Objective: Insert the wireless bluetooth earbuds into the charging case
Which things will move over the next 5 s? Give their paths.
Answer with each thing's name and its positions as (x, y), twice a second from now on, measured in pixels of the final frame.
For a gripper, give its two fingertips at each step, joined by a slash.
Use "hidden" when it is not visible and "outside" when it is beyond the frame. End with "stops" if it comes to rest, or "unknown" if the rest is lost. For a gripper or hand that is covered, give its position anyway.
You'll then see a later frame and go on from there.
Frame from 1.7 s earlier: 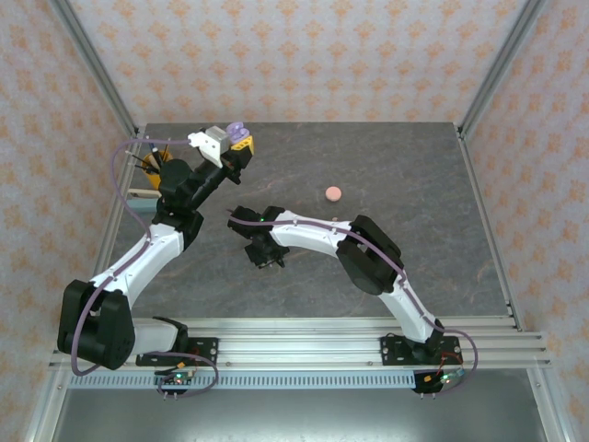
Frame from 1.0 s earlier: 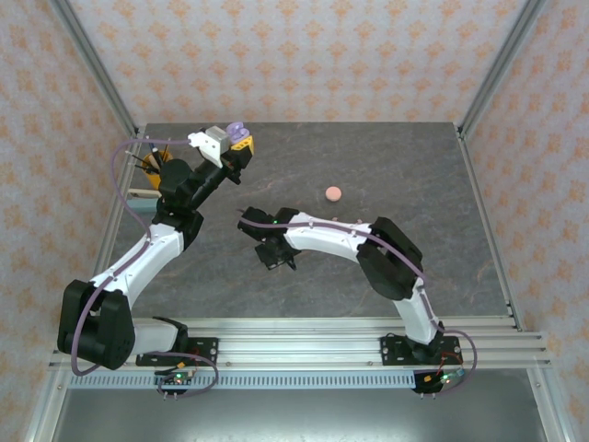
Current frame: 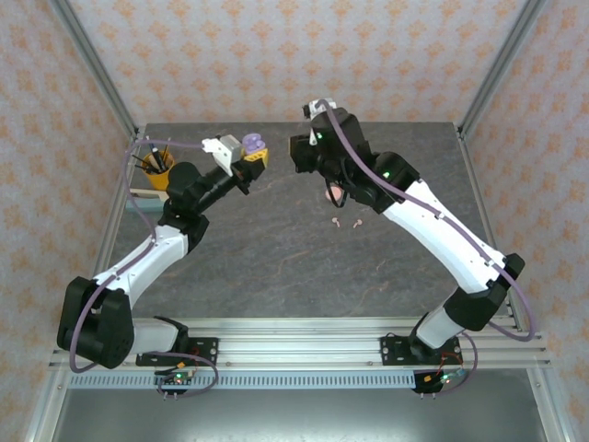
purple charging case: (254, 145) (263, 147) (271, 149) (272, 149) (272, 149) (272, 149) (271, 149) (273, 150) (275, 152) (281, 157) (287, 166)
robot's left gripper: (260, 145)/(266, 150) (283, 152)/(288, 158) (286, 152)/(290, 158) (286, 152)/(290, 158) (286, 152)/(290, 158) (286, 152)/(290, 158) (284, 151)/(289, 157) (285, 153)/(289, 159) (285, 152)/(289, 158) (287, 159)/(291, 165) (292, 164)/(296, 170)
robot's right gripper: (296, 142)/(302, 141) (276, 136)/(282, 134) (272, 143)/(277, 140) (274, 149)/(279, 147) (274, 146)/(279, 144) (274, 145)/(279, 143) (272, 146)/(277, 143) (268, 152)/(278, 147) (270, 146)/(288, 137) (285, 99)/(302, 100) (281, 147)/(293, 148)

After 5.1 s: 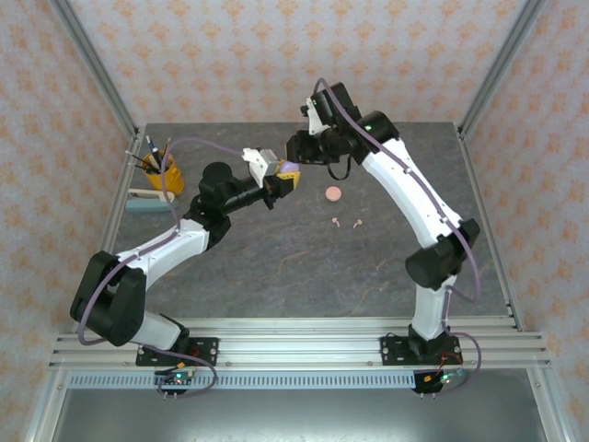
purple charging case: (289, 168) (294, 156) hidden hidden hidden (283, 196) stops
pink charging case: (333, 193) (333, 193) (333, 193) (333, 193) (333, 193) (333, 193) (333, 193) (333, 193) (333, 193) (331, 194) (319, 194)
robot's left gripper: (294, 167)/(298, 172) (297, 157)/(302, 160) (302, 185)/(306, 185) (287, 200)/(292, 198) (277, 201)/(291, 196) (241, 184)/(267, 176) (223, 172)/(251, 161) (218, 173)/(246, 160) (216, 169)/(244, 156) (218, 168)/(245, 155) (217, 175)/(245, 162)
robot's right gripper: (290, 156)/(301, 156) (337, 169)/(350, 173) (341, 191)/(355, 196) (339, 195)/(356, 202) (338, 191)/(357, 199) (330, 179)/(356, 189) (325, 179)/(347, 189) (323, 184)/(344, 195) (325, 190)/(342, 198) (328, 192)/(339, 197) (315, 188)/(327, 193)

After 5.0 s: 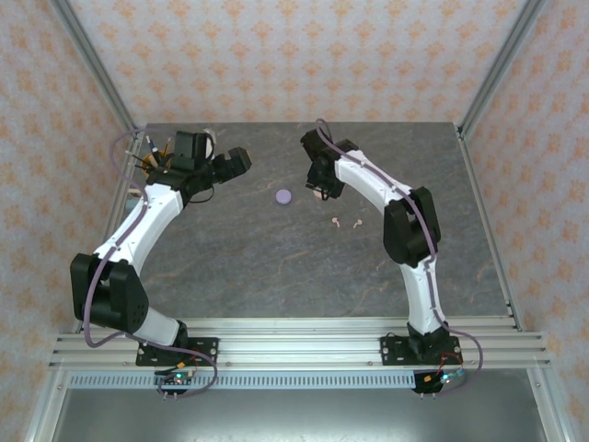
pink charging case: (320, 192) (306, 233) (304, 240) (303, 245) (303, 245) (301, 247) (296, 251) (292, 255) (289, 258) (290, 258) (296, 257)
robot's left gripper: (217, 174)/(245, 161) (220, 189)/(246, 175) (227, 222)/(251, 206) (231, 220)/(255, 206) (230, 219)/(254, 204) (231, 215)/(255, 201) (233, 211)/(257, 196) (230, 209)/(255, 195) (226, 208)/(251, 193) (222, 207)/(247, 192) (221, 206)/(246, 191)
robot's right gripper: (317, 187)/(329, 192) (303, 228)/(316, 231) (303, 235)/(314, 239) (296, 230)/(315, 237) (292, 228)/(313, 234) (287, 234)/(308, 237) (280, 254)/(302, 256) (283, 247)/(306, 242) (281, 257)/(301, 247) (282, 264)/(301, 253) (287, 262)/(302, 254)

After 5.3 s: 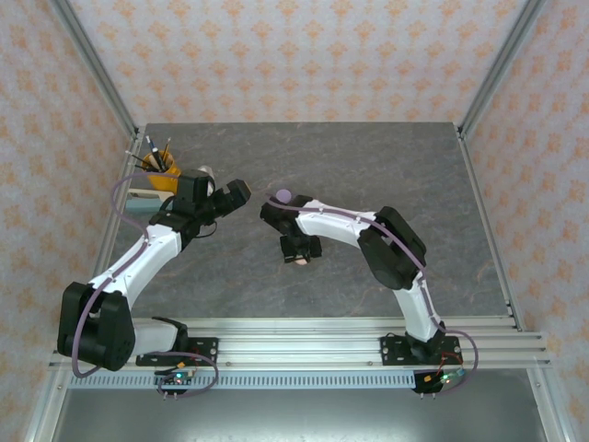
pink charging case: (302, 257) (304, 257) (305, 257) (305, 257) (306, 250) (307, 240) (309, 231) (306, 226) hidden hidden hidden
robot's left gripper: (220, 206)/(245, 191) (220, 205)/(245, 190) (223, 206)/(247, 191) (224, 207)/(248, 192) (224, 207)/(248, 192) (227, 212)/(251, 197) (237, 221)/(260, 208) (256, 229)/(278, 221) (267, 226)/(286, 221) (275, 225)/(292, 220) (282, 216)/(296, 211)
robot's right gripper: (296, 259)/(312, 256) (297, 258)/(317, 258) (297, 258)/(316, 259) (297, 259)/(316, 258) (299, 258)/(315, 259) (306, 241)/(320, 244) (304, 227)/(317, 234) (301, 224)/(313, 231) (296, 217)/(307, 227) (291, 205)/(301, 217) (289, 203)/(297, 214)

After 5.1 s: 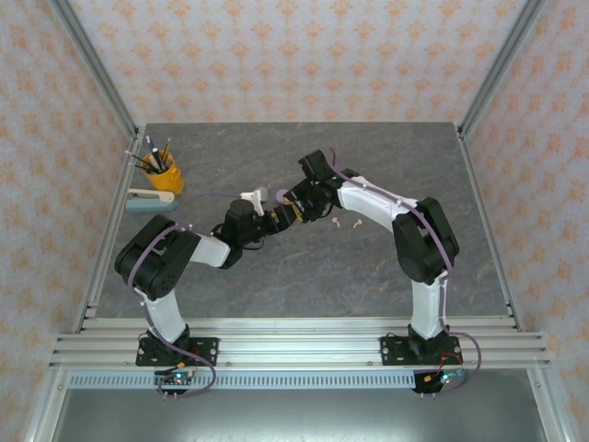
robot's left gripper: (283, 216)/(296, 211) (288, 210)/(297, 206) (294, 206)/(298, 204) (296, 205)/(299, 204) (293, 192)/(296, 192) (295, 196)/(297, 196) (293, 196)/(296, 196) (292, 194)/(295, 194) (295, 194)/(297, 194) (297, 193)/(300, 193) (299, 191)/(301, 191)
robot's right gripper: (288, 202)/(297, 214) (289, 201)/(297, 212) (291, 200)/(299, 211) (303, 180)/(314, 201) (327, 181)/(341, 193) (308, 192)/(320, 200) (303, 195)/(314, 202) (304, 197)/(315, 205) (316, 193)/(323, 199) (311, 189)/(317, 193) (306, 191)/(311, 195)

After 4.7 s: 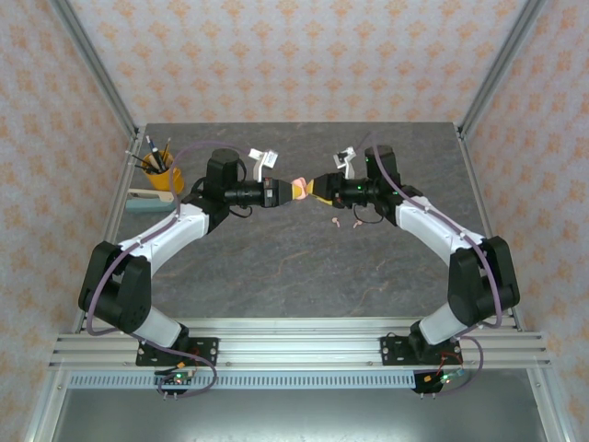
pink charging case: (298, 189) (299, 187) (301, 185) (302, 183) (305, 190) (308, 196) (307, 199) (303, 194) (301, 192) (297, 185) (278, 169)
robot's left gripper: (298, 191)/(300, 191) (299, 191)/(301, 191) (299, 190)/(301, 190) (299, 191)/(307, 192) (287, 176)/(300, 179) (292, 197)/(302, 199) (299, 205)/(306, 207) (301, 203)/(307, 204) (304, 202)/(306, 202) (299, 199)/(302, 200) (279, 163)/(284, 165)
robot's right gripper: (307, 190)/(313, 194) (305, 190)/(309, 193) (306, 190)/(307, 191) (309, 188)/(309, 188) (317, 187)/(317, 187) (319, 193)/(319, 193) (315, 198)/(316, 198) (310, 193)/(310, 193) (308, 192)/(308, 192) (321, 189)/(332, 187) (345, 189)/(359, 193)

